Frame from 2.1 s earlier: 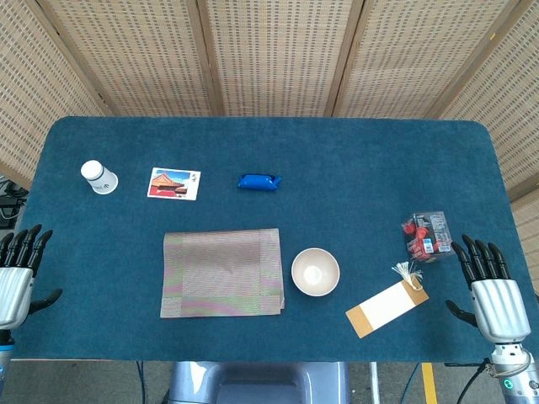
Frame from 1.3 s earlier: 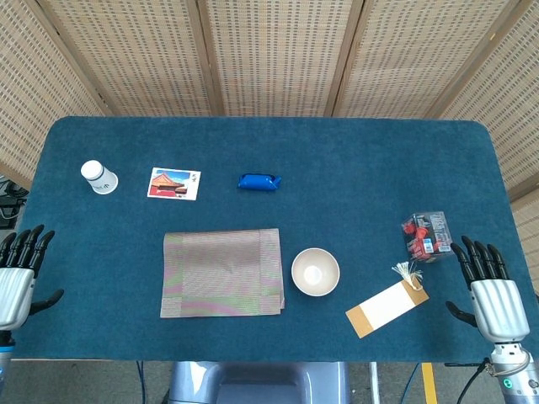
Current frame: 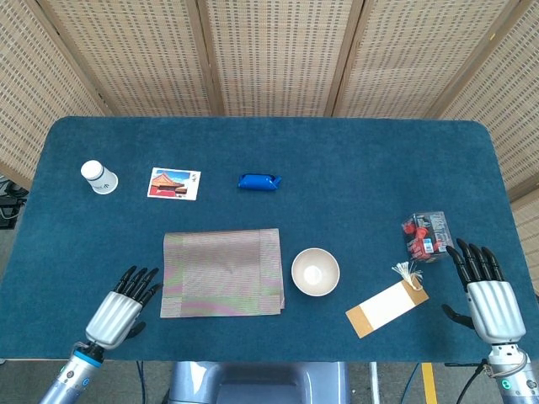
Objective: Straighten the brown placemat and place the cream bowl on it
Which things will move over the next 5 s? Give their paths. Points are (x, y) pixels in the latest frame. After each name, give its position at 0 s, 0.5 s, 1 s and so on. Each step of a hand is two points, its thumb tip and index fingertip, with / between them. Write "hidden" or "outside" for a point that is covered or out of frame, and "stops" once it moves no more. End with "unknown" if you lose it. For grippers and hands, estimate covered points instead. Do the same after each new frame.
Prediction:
brown placemat: (222, 274) (222, 274) (222, 274) (223, 273) (224, 272) (224, 272) (224, 272) (224, 272) (223, 271) (224, 266) (223, 251)
left robot hand: (144, 323)/(161, 285) (156, 319)/(174, 279) (158, 318)/(176, 280) (162, 315)/(178, 283) (166, 311)/(178, 287) (167, 310)/(177, 292) (167, 311)/(174, 299) (167, 310)/(172, 302) (166, 298)/(171, 288) (166, 253)/(170, 245) (168, 198)/(171, 189)
right robot hand: (442, 306)/(446, 247) (444, 305)/(450, 245) (446, 304)/(454, 244) (446, 304)/(455, 243) (445, 305)/(455, 244) (444, 306)/(454, 245) (443, 307)/(452, 246) (441, 308)/(450, 247) (442, 308)/(452, 246) (452, 301)/(466, 240) (461, 293)/(478, 233)

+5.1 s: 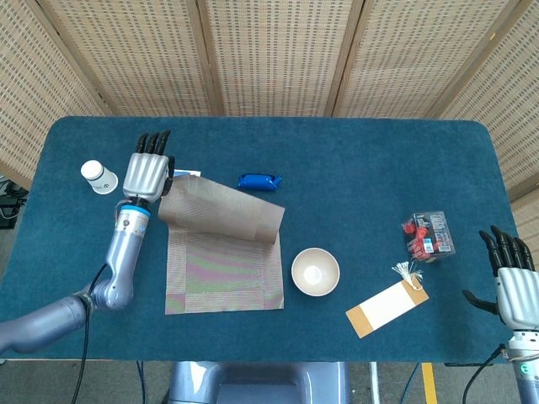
left robot hand: (168, 187)/(171, 178) (176, 173)/(178, 134) (160, 184)/(160, 130) (119, 248)/(119, 193) (89, 298)/(84, 242) (85, 306)/(80, 250) (86, 307)/(82, 250) stops
right robot hand: (463, 291)/(480, 231) (469, 289)/(488, 230) (463, 292)/(480, 233) (451, 300)/(461, 241) (428, 312)/(428, 253) (372, 318)/(363, 272) (324, 319)/(310, 287) (314, 312)/(300, 282) (315, 303)/(306, 281) (317, 299)/(311, 287) (323, 292)/(321, 283)

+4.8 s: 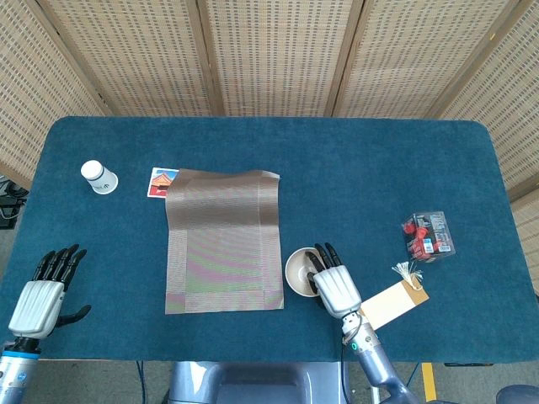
cream bowl: (308, 272) (322, 254) (368, 210) (416, 196) (440, 209) (448, 221) (451, 223) stops
left robot hand: (90, 306)/(86, 250) (89, 306)/(84, 249) (89, 305)/(85, 248) (91, 303)/(87, 248) (93, 304)/(89, 249) (93, 305)/(89, 250) (94, 307)/(91, 251) (94, 306)/(91, 250) (93, 307)/(91, 252) (99, 309)/(97, 254) (98, 307)/(96, 252)
right robot hand: (318, 299)/(315, 290) (332, 281)/(330, 272) (372, 239)/(372, 230) (411, 224)/(415, 217) (432, 236)/(438, 229) (439, 244)/(445, 238) (440, 253)/(448, 222) (438, 251)/(456, 199) (376, 275)/(377, 219) (309, 307)/(295, 256) (293, 311)/(277, 266)

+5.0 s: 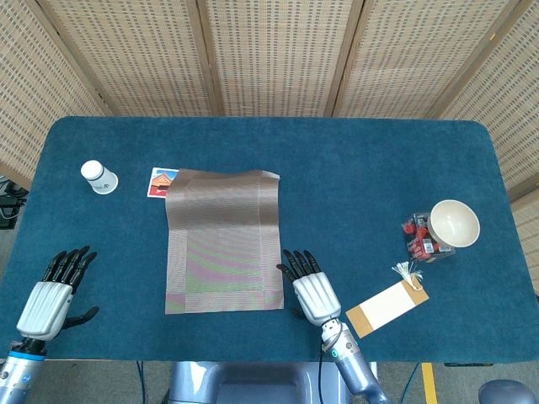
brown placemat: (223, 242) (223, 242) (223, 242) (223, 242) (223, 241) (223, 241) (224, 241) (233, 243) (259, 244) (295, 242) (311, 245)
right robot hand: (293, 311)/(277, 266) (289, 314)/(275, 270) (286, 311)/(274, 268) (280, 307)/(268, 270) (275, 304)/(266, 275) (273, 301)/(268, 284) (273, 298)/(271, 287) (289, 293)/(286, 282) (328, 278)/(325, 264) (370, 245)/(369, 228) (403, 236)/(410, 199)

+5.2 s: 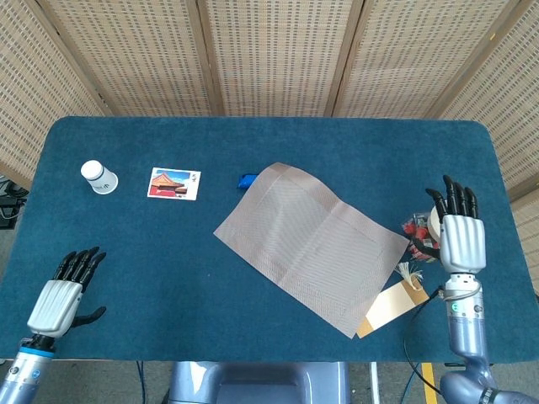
brown placemat: (312, 247) (312, 247) (312, 247) (312, 247) (312, 247) (312, 247) (314, 247) (317, 247) (312, 247) (304, 247) (272, 252)
left robot hand: (105, 307)/(105, 253) (119, 283)/(123, 227) (152, 246)/(163, 194) (187, 237)/(206, 189) (208, 239)/(231, 197) (215, 238)/(240, 198) (222, 236)/(244, 201) (231, 235)/(250, 203) (228, 233)/(242, 207) (222, 231)/(231, 211) (191, 249)/(199, 231)
right robot hand: (413, 239)/(426, 190) (436, 273)/(452, 218) (441, 272)/(460, 219) (442, 270)/(461, 218) (442, 268)/(462, 215) (444, 268)/(465, 214) (444, 267)/(466, 213) (442, 267)/(464, 214) (439, 269)/(460, 215) (437, 271)/(456, 216) (422, 274)/(442, 223)

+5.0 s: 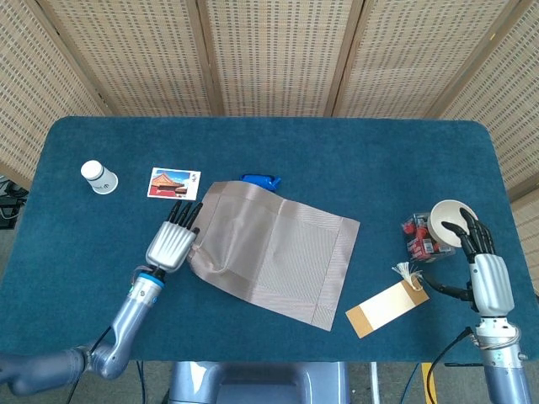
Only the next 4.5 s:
brown placemat: (272, 252) (249, 268) (243, 275) stops
left robot hand: (191, 249)/(199, 231) (170, 288)/(177, 274) (162, 303)/(170, 290) (135, 313)/(151, 267) (119, 305)/(127, 251) (114, 298)/(117, 242) (110, 291)/(109, 234) stops
right robot hand: (422, 274)/(442, 223) (414, 283)/(430, 231) (410, 287)/(424, 236) (416, 284)/(427, 234) (446, 259)/(458, 228) (450, 254)/(463, 225) (447, 254)/(459, 222) (444, 247)/(454, 225) (440, 243)/(447, 235) (434, 245)/(440, 241)

